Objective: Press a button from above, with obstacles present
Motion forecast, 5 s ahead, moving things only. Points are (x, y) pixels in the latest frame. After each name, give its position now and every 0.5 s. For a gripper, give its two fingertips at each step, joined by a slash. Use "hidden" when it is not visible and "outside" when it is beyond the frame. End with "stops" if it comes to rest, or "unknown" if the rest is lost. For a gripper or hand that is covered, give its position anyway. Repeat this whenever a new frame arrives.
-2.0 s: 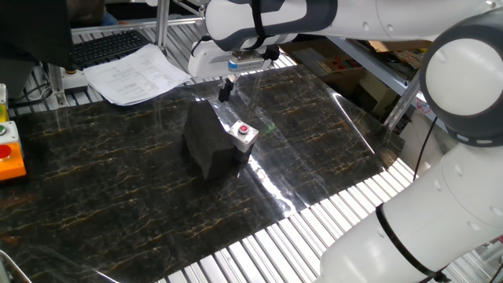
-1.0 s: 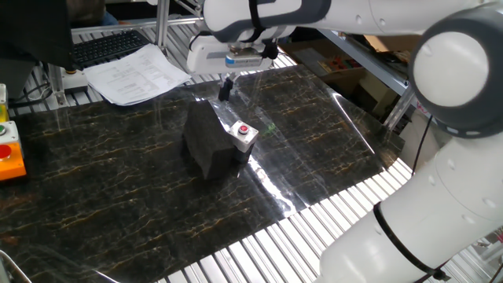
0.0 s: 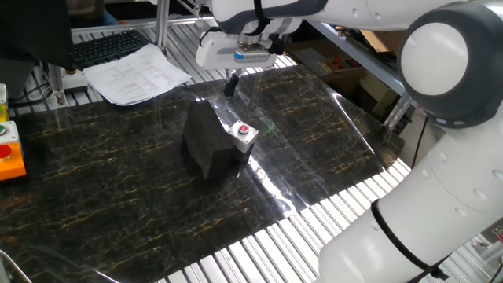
gripper: (228, 96)/(228, 96) (227, 96)/(227, 96) (227, 95)/(227, 95) (227, 95)/(227, 95) (230, 96)/(230, 96) (237, 99)/(237, 99) (242, 103)/(242, 103) (242, 109)/(242, 109) stops

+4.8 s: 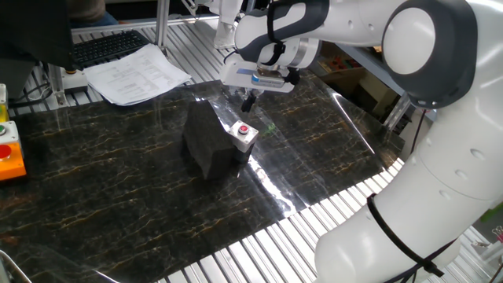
gripper: (245, 111)/(245, 111) (244, 112)/(244, 112) (240, 120)/(240, 120) (239, 121)/(239, 121) (240, 122)/(240, 122) (241, 126)/(241, 126) (241, 126)/(241, 126) (241, 126)/(241, 126) (241, 126)/(241, 126) (251, 127)/(231, 125) (258, 124)/(233, 125)

